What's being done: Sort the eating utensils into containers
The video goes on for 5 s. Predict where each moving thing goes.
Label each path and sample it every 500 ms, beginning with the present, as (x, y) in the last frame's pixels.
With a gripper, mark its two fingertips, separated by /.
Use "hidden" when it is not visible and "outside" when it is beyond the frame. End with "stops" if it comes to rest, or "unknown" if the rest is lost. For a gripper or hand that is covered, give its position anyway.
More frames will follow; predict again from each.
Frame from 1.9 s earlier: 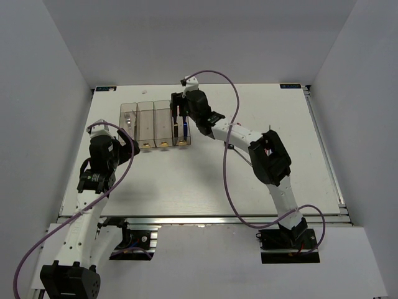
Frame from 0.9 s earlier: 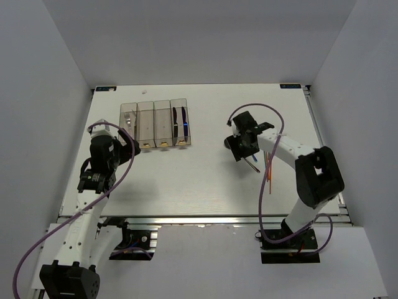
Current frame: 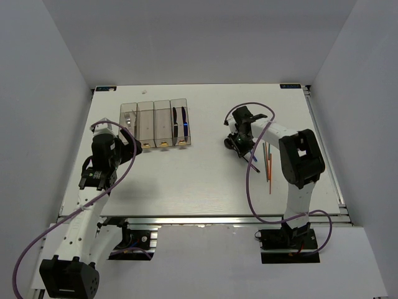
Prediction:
black spoon: (241, 155) (234, 159) (179, 133) (161, 106) (159, 114) (165, 125) stops
iridescent red and blue spoon: (246, 142) (246, 142) (246, 142) hidden (246, 142) (246, 142) (246, 142) (246, 142) (245, 142) (239, 139) (219, 128)
robot's left gripper: (121, 151)/(139, 143) (127, 150)/(144, 143) (114, 147)/(132, 137) (112, 150)/(131, 140) (115, 150)/(133, 141) stops
robot's right gripper: (239, 157)/(241, 156) (233, 158)/(233, 158) (178, 131)/(178, 131) (159, 100)/(159, 100) (160, 113)/(160, 113) (157, 115)/(164, 114) (207, 93)/(221, 90) (244, 139)/(255, 137) (243, 141)/(247, 140) (241, 141)/(241, 141) (221, 125)/(221, 125)

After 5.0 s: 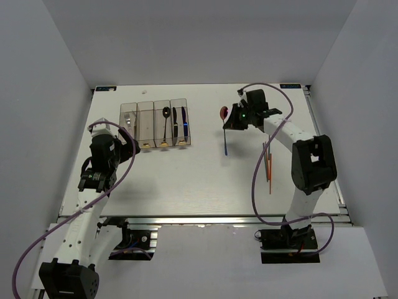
iridescent red and blue spoon: (225, 130) (168, 110) (162, 102) (163, 113) (165, 122) (167, 125) stops
teal chopstick: (269, 145) (269, 145) (269, 145) (269, 145) (269, 145) (269, 145) (269, 145) (269, 145) (269, 145) (241, 135) (199, 123)
robot's left gripper: (117, 151)/(136, 142) (111, 151)/(130, 141) (111, 152)/(129, 141) (112, 151)/(131, 141) (112, 151)/(131, 141) (113, 151)/(132, 141) (117, 151)/(136, 142) (118, 152)/(137, 143) (120, 152)/(138, 143) (126, 148)/(144, 140) (164, 124)/(173, 119)
robot's right gripper: (223, 127)/(223, 127) (167, 105)/(167, 105) (162, 98)/(162, 98) (163, 107)/(163, 107) (154, 111)/(170, 109) (239, 102)/(258, 104) (275, 148)/(279, 149) (269, 140)/(273, 141) (269, 149)/(271, 149) (272, 144)/(272, 144) (197, 135)/(197, 135)

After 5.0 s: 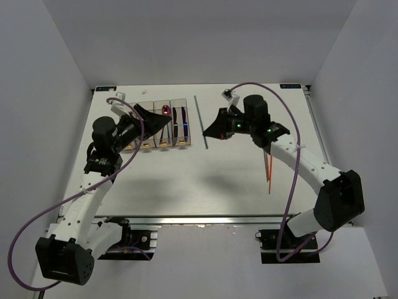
teal chopstick: (201, 122) (182, 127) (166, 129) (149, 126) (142, 127) (142, 128) (142, 128) (142, 128) (142, 128) (142, 128) hidden
teal chopstick: (266, 162) (266, 162) (266, 162) (266, 162) (266, 162) (266, 162) (266, 162) (266, 162) (266, 162) (262, 162) (227, 162)
robot's left gripper: (160, 122)/(170, 117) (167, 126)/(174, 123) (171, 127)/(171, 127) (139, 111)/(139, 111) (136, 123)/(141, 123) (130, 113)/(146, 110) (125, 147)/(143, 141) (131, 150)/(149, 145) (131, 150)/(149, 145) (131, 150)/(149, 146) (149, 144)/(164, 139)
robot's right gripper: (204, 132)/(204, 132) (178, 145)/(178, 145) (169, 143)/(173, 142) (205, 143)/(219, 142) (224, 150)/(240, 147) (245, 152)/(262, 154) (266, 158)/(271, 158) (264, 151)/(268, 151) (263, 153)/(267, 153) (263, 153)/(264, 153) (240, 156)/(240, 156)

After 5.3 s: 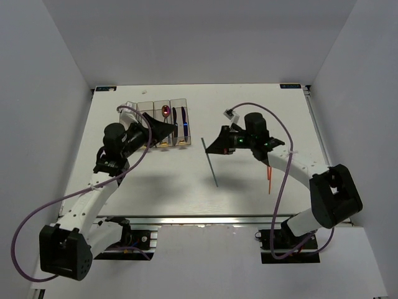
teal chopstick: (210, 162) (191, 162) (182, 150) (161, 128) (140, 121) (142, 124) (146, 126) (149, 129) stops
orange chopstick: (267, 161) (267, 161) (267, 161) (267, 161) (267, 161) (267, 161) (267, 161) (267, 161) (267, 161) (267, 160) (243, 156)
robot's left gripper: (167, 132)/(176, 126) (180, 136)/(187, 132) (185, 136)/(185, 136) (152, 98)/(152, 98) (131, 104)/(131, 104) (133, 99)/(133, 99) (135, 109)/(148, 106) (138, 103)/(157, 99) (129, 147)/(148, 143) (130, 145)/(149, 141) (147, 142)/(164, 138)
robot's right gripper: (206, 150)/(206, 150) (184, 148)/(184, 148) (180, 144)/(180, 144) (207, 143)/(218, 144) (219, 154)/(232, 153) (221, 156)/(234, 154) (234, 153)/(250, 155) (261, 160)/(269, 162) (267, 158)/(273, 159) (266, 162)/(269, 163) (251, 163)/(251, 163)

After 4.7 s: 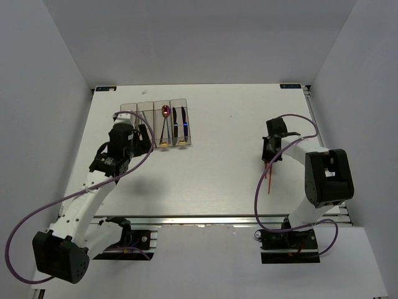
orange chopstick: (266, 159) (221, 153) (193, 150) (169, 129) (148, 121) (143, 122) (145, 124) (146, 127) stops
orange chopstick: (271, 174) (271, 174) (271, 174) (271, 174) (271, 174) (271, 174) (271, 174) (271, 174) (269, 173) (242, 166) (213, 160)
robot's left gripper: (130, 145)/(149, 141) (171, 137)/(181, 132) (186, 138)/(192, 134) (183, 123)/(183, 123) (142, 99)/(142, 99) (139, 106)/(139, 106) (134, 108)/(147, 107) (125, 101)/(143, 96) (132, 140)/(149, 136) (171, 135)/(180, 132) (193, 135)/(200, 133)
robot's right gripper: (266, 161)/(266, 161) (221, 156)/(221, 156) (191, 154)/(191, 154) (186, 151)/(191, 150) (232, 143)/(247, 144) (238, 153)/(254, 153) (241, 153)/(257, 154) (258, 167)/(275, 171) (268, 168)/(272, 169) (242, 164)/(242, 164) (207, 153)/(207, 153)

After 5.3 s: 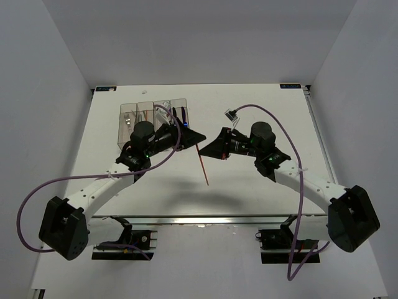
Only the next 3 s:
orange chopstick: (200, 159) (176, 146) (147, 128) (142, 122) (146, 126) (142, 128) (142, 128)
robot's left gripper: (200, 138)/(205, 137) (181, 112)/(182, 112) (126, 100)/(127, 100) (137, 95)/(137, 95) (135, 101)/(147, 100) (114, 102)/(136, 95) (93, 149)/(114, 137)
robot's right gripper: (198, 151)/(198, 151) (204, 145)/(214, 144) (229, 153)/(243, 149) (229, 158)/(244, 152) (230, 158)/(245, 152) (248, 145)/(268, 143) (272, 141)/(295, 141)

